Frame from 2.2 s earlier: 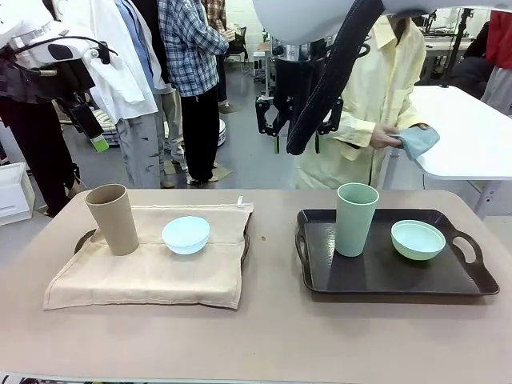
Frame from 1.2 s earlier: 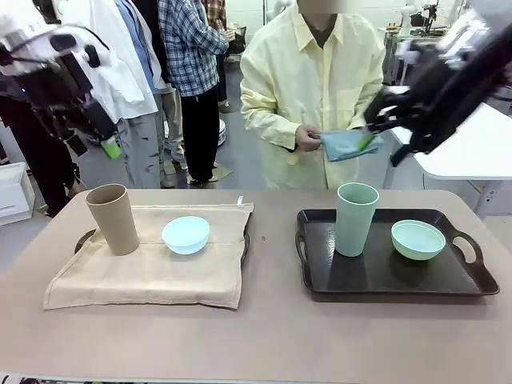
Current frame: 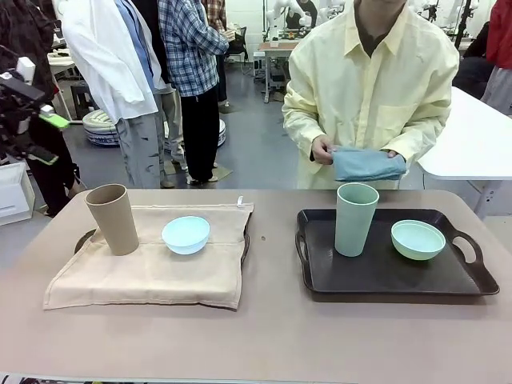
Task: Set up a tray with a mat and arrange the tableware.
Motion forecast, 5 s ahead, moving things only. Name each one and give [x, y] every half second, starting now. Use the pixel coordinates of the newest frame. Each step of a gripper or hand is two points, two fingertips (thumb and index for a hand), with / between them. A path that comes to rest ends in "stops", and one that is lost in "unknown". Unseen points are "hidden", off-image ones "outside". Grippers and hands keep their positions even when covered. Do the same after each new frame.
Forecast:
blue cloth mat: [367, 164] [374, 164] [367, 156] [359, 148] [358, 143] [352, 143] [350, 145] [349, 138] [348, 136] [347, 139] [353, 145]
hand on the left: [336, 148]/[334, 157] [341, 150]/[339, 158] [333, 153]/[333, 163] [325, 156]/[326, 168] [333, 142]/[333, 154] [342, 109]/[345, 130] [333, 114]/[342, 133] [337, 106]/[347, 119] [341, 102]/[352, 110] [346, 102]/[357, 108] [346, 105]/[357, 113]
hand on the right: [390, 156]/[382, 155] [395, 154]/[387, 154] [385, 139]/[381, 141] [374, 123]/[375, 128] [366, 113]/[373, 121] [353, 119]/[355, 124] [335, 113]/[338, 120] [337, 105]/[341, 113] [343, 101]/[346, 110] [354, 101]/[354, 110] [352, 106]/[357, 112]
robot's left gripper: [69, 129]/[59, 160] [39, 127]/[29, 158] [40, 130]/[29, 161] [40, 130]/[29, 161] [40, 130]/[29, 161] [112, 125]/[98, 147] [181, 167]/[168, 164] [225, 202]/[217, 188] [231, 203]/[224, 193] [246, 201]/[241, 187] [306, 206]/[306, 179]
robot's right gripper: outside outside outside outside outside outside [505, 187]/[467, 168] [478, 207]/[441, 194] [476, 202]/[439, 189] [467, 203]/[431, 191] [444, 201]/[411, 193]

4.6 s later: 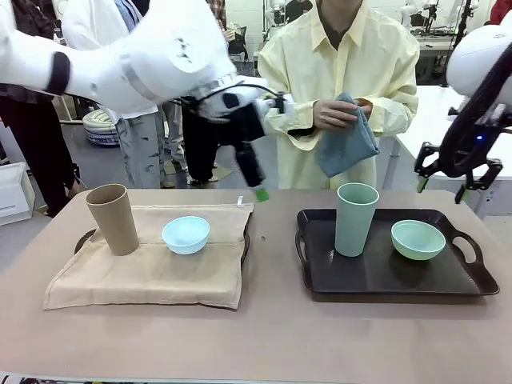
green cup: [354, 219] [354, 219] [354, 219] [354, 219] [354, 219] [354, 219] [354, 219] [355, 219] [356, 219] [365, 219] [367, 216]
blue cloth mat: [347, 139] [352, 145] [347, 148] [347, 155] [346, 149] [331, 146] [336, 147] [347, 144] [362, 140] [345, 141] [336, 140]
hand on the left: [347, 102]/[358, 108] [344, 106]/[355, 114] [337, 111]/[349, 119] [312, 114]/[319, 120] [305, 102]/[314, 110] [344, 92]/[347, 102] [351, 97]/[347, 108] [344, 106]/[343, 114] [334, 117]/[338, 122] [330, 94]/[333, 101] [335, 90]/[335, 100]
hand on the right: [356, 101]/[355, 110] [353, 106]/[357, 113] [357, 108]/[356, 116] [389, 122]/[390, 128] [401, 131]/[402, 140] [361, 113]/[366, 123] [351, 101]/[349, 112] [364, 96]/[362, 105] [383, 86]/[378, 94] [371, 103]/[369, 111] [342, 92]/[341, 99]
robot's left gripper: [263, 199]/[259, 182] [309, 209]/[309, 182] [323, 212]/[321, 188] [323, 212]/[320, 190] [317, 215]/[314, 194] [326, 234]/[323, 212] [334, 237]/[331, 214] [344, 238]/[340, 216] [353, 238]/[349, 216] [364, 240]/[361, 224] [366, 229]/[365, 221]
robot's right gripper: [457, 202]/[422, 191] [445, 202]/[412, 194] [444, 203]/[412, 201] [446, 211]/[414, 209] [449, 224]/[417, 221] [454, 238]/[422, 234] [451, 239]/[419, 236] [448, 239]/[417, 236] [443, 238]/[413, 235] [435, 238]/[414, 236] [429, 240]/[416, 238]

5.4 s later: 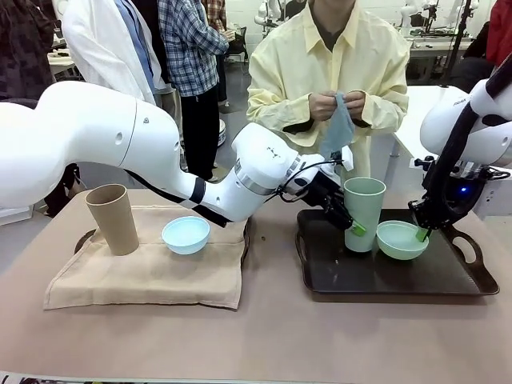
green cup: [362, 214] [363, 211] [368, 184] [373, 141] [371, 144] stops
green bowl: [402, 240] [406, 233] [426, 203] [440, 187] stops
blue cloth mat: [337, 142] [327, 152] [327, 153] [343, 137] [356, 120] [372, 156] [389, 205] [394, 241] [395, 261] stops
hand on the left: [334, 94]/[337, 101] [323, 105]/[324, 112] [292, 103]/[296, 110] [265, 78]/[269, 86] [269, 55]/[273, 64] [284, 115]/[288, 125] [303, 196]/[307, 208] [311, 237]/[310, 254] [311, 242]/[305, 258] [301, 208]/[291, 212] [288, 185]/[282, 189]
hand on the right: [343, 96]/[344, 104] [342, 103]/[339, 111] [371, 100]/[371, 109] [421, 70]/[414, 82] [443, 49]/[438, 60] [472, 113]/[471, 124] [503, 199]/[505, 209] [500, 240]/[508, 251] [478, 243]/[489, 253] [441, 204]/[449, 211] [407, 179]/[416, 185]
robot's left gripper: [362, 229]/[360, 220] [361, 235]/[359, 217] [363, 203]/[363, 181] [366, 169]/[363, 144] stops
robot's right gripper: [423, 240]/[422, 240] [424, 237]/[423, 237] [455, 198]/[454, 198] [467, 183]/[465, 183] stops

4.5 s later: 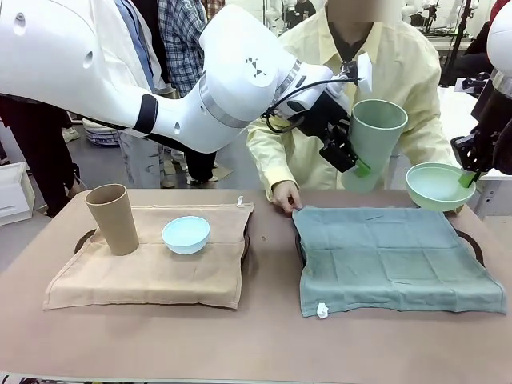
green cup: [371, 145] [371, 145] [371, 145] [371, 151] [359, 184] [350, 208] [349, 216] [349, 221] stops
green bowl: [441, 187] [441, 187] [441, 187] [438, 194] [428, 221] [417, 229] [410, 231] [405, 234] [402, 238] stops
hand on the left: [301, 208]/[291, 212] [288, 185]/[282, 189] [277, 188]/[270, 193] outside outside outside outside outside outside outside outside
hand on the right: [441, 204]/[449, 211] [407, 179]/[416, 185] outside outside outside outside outside outside outside outside outside
robot's left gripper: [366, 172]/[364, 147] [366, 172]/[364, 147] [366, 172]/[364, 147] [366, 175]/[364, 150] [357, 209]/[357, 185] [348, 234]/[347, 211] [345, 231]/[345, 209] [348, 239]/[348, 216] [345, 244]/[346, 220] [343, 246]/[344, 221] [331, 248]/[330, 225]
robot's right gripper: [468, 185]/[466, 185] [468, 185]/[466, 185] [468, 185]/[466, 185] [465, 188]/[464, 188] [452, 221]/[450, 221] [441, 229]/[440, 229] [428, 231]/[426, 231] [425, 233]/[423, 233] [435, 234]/[414, 233] [436, 238]/[413, 238] [446, 228]/[418, 228]

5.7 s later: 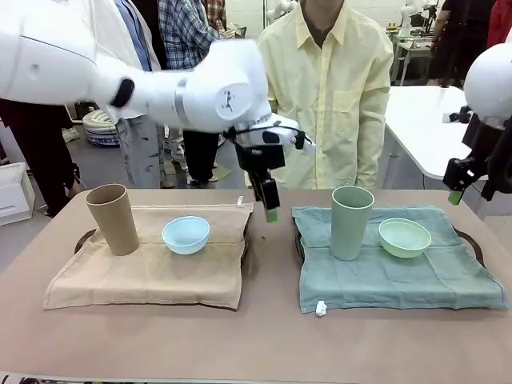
robot's left gripper: [276, 221]/[265, 202] [257, 189]/[238, 167] [264, 172]/[241, 152] [264, 176]/[242, 155] [264, 176]/[242, 155] [258, 168]/[233, 151] [200, 151]/[167, 147] [136, 121]/[107, 133] [88, 128]/[69, 153] [23, 134]/[6, 169] [14, 132]/outside
robot's right gripper: [485, 199]/[454, 203] [498, 173]/[464, 178] [500, 170]/[464, 174] [501, 170]/[465, 174] [501, 170]/[465, 174] [503, 173]/[467, 177] outside/[486, 182] outside outside outside outside

